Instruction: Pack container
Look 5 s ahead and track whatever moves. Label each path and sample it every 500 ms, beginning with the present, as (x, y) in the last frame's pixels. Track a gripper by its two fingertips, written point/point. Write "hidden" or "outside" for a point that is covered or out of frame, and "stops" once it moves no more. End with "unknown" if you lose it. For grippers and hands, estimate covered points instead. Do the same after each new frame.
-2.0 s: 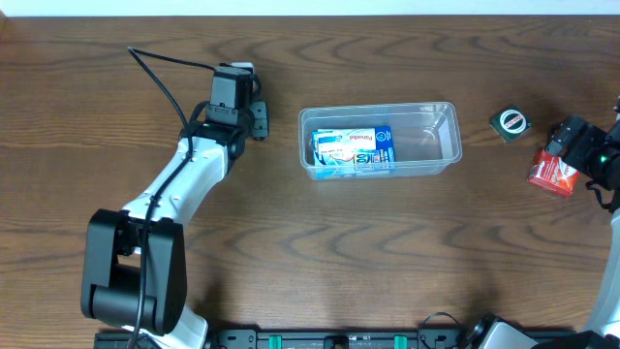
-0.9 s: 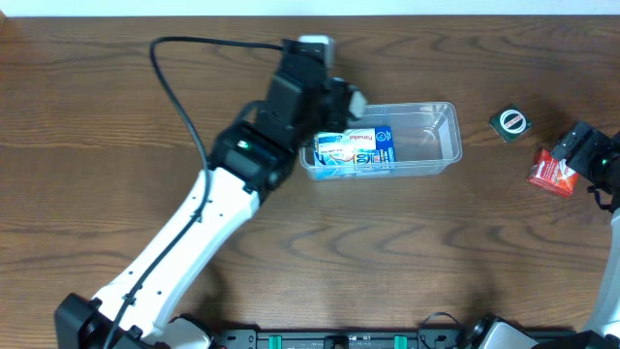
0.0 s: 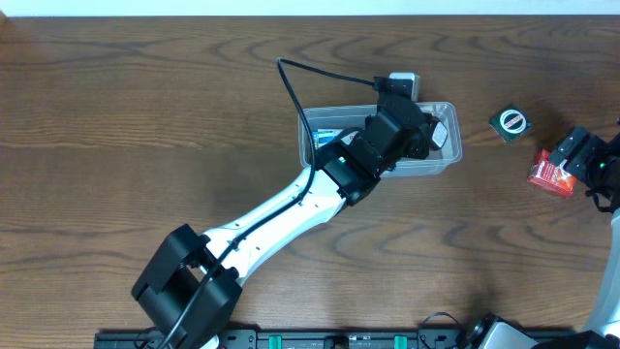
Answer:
small dark bottle with white cap: (428, 134) hidden hidden hidden (426, 151) hidden hidden (426, 126) hidden hidden hidden
robot's left gripper: (415, 115)/(427, 117) (405, 121)/(417, 123) (397, 127)/(408, 132) (409, 134)/(418, 141) (426, 134)/(435, 143) (393, 114)/(402, 122) (388, 112)/(398, 119) (420, 106)/(431, 111) (414, 121)/(425, 123) (403, 125)/(414, 127) (396, 126)/(407, 126)
robot's right gripper: (559, 144)/(604, 174) (559, 144)/(604, 174) (559, 145)/(604, 175) (554, 146)/(597, 176) (553, 146)/(597, 176) (553, 146)/(596, 175) (553, 146)/(596, 175) (551, 148)/(594, 177) (550, 149)/(593, 178) (547, 147)/(590, 177) (546, 146)/(588, 176)

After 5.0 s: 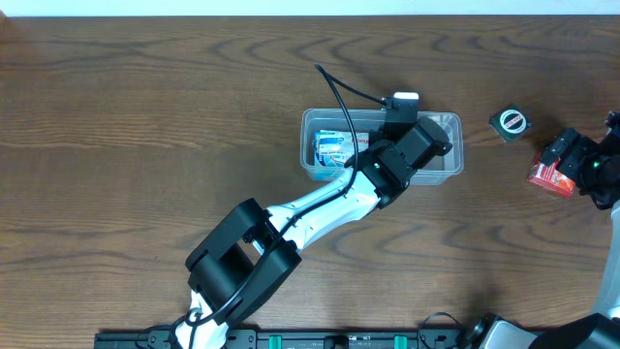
robot's left gripper: (396, 126)/(407, 126) (388, 126)/(399, 126) (387, 126)/(398, 126) (389, 126)/(404, 127) (392, 125)/(407, 126) (391, 124)/(406, 126) (382, 121)/(405, 123) (383, 111)/(410, 116) (208, 60)/(265, 50) (131, 100)/(183, 79) (137, 101)/(187, 81)
robot's right gripper: (546, 146)/(588, 176) (546, 146)/(588, 176) (546, 146)/(587, 175) (546, 146)/(587, 175) (545, 147)/(587, 176) (545, 146)/(587, 176) (545, 146)/(587, 176) (545, 147)/(587, 176) (547, 150)/(589, 180) (554, 157)/(597, 186) (537, 162)/(580, 182)

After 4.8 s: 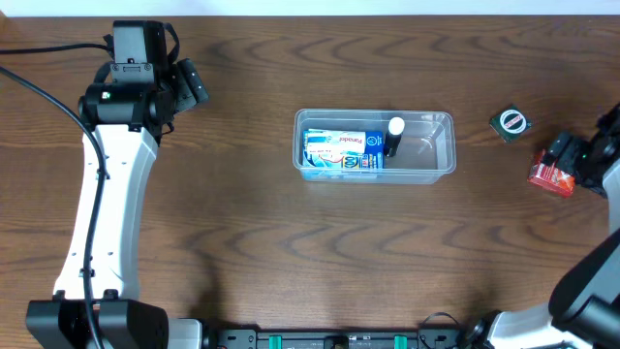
red and white box: (553, 174) (553, 174) (553, 174) (546, 172) (527, 157) (520, 150) stops
robot's right gripper: (551, 156)/(595, 180) (533, 162)/(576, 180) (528, 168)/(570, 185) (523, 169)/(562, 190) (501, 147)/(526, 173) (493, 152)/(516, 180) (519, 152)/(558, 173) (520, 132)/(568, 127) (503, 148)/(545, 141) (505, 150)/(547, 148) (500, 152)/(542, 151)

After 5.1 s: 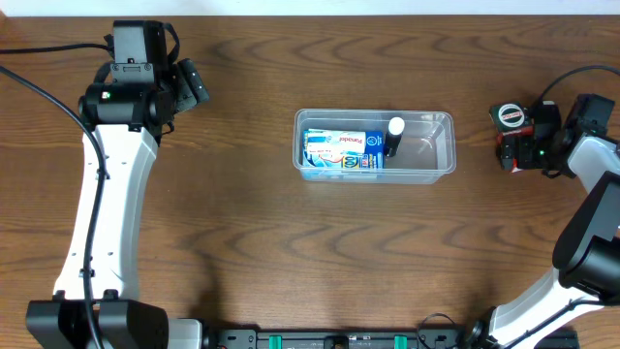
red and white box: (519, 150) (519, 150) (498, 151) (465, 151) (432, 152) (419, 153) stops
robot's right gripper: (499, 152)/(541, 152) (498, 155)/(537, 156) (510, 154)/(537, 154) (516, 109)/(552, 112) (421, 119)/(458, 119) (411, 124)/(447, 124) (426, 138)/(438, 138) (428, 141)/(428, 141) (419, 151)/(419, 151) (418, 150)/(418, 150) (488, 81)/(490, 81)

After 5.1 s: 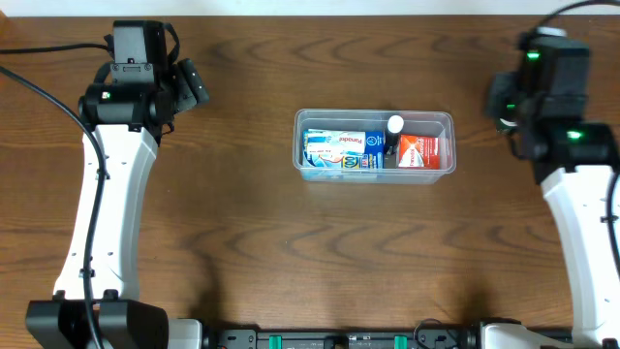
dark green box with round white logo: (510, 116) (510, 116) hidden hidden hidden hidden hidden hidden hidden hidden (419, 145)
robot's right gripper: (517, 81)/(519, 81) (533, 88)/(566, 96) (492, 123)/(537, 116) (494, 114)/(537, 107) (495, 119)/(519, 116) (512, 91)/(541, 91) (433, 97)/(461, 96) (415, 118)/(444, 117) (416, 125)/(445, 124) (410, 142)/(437, 140) (408, 134)/(445, 133)

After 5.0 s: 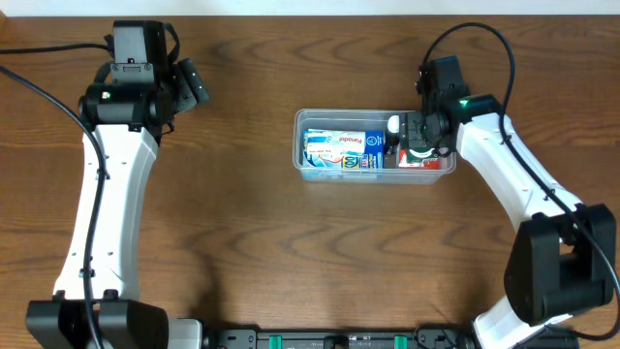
robot's right gripper: (408, 134)/(445, 133) (436, 114)/(484, 114) (498, 187)/(570, 185) (540, 309)/(615, 303) outside/(615, 344) (479, 285)/(544, 253) (419, 225)/(468, 197) (405, 220)/(449, 195) stops

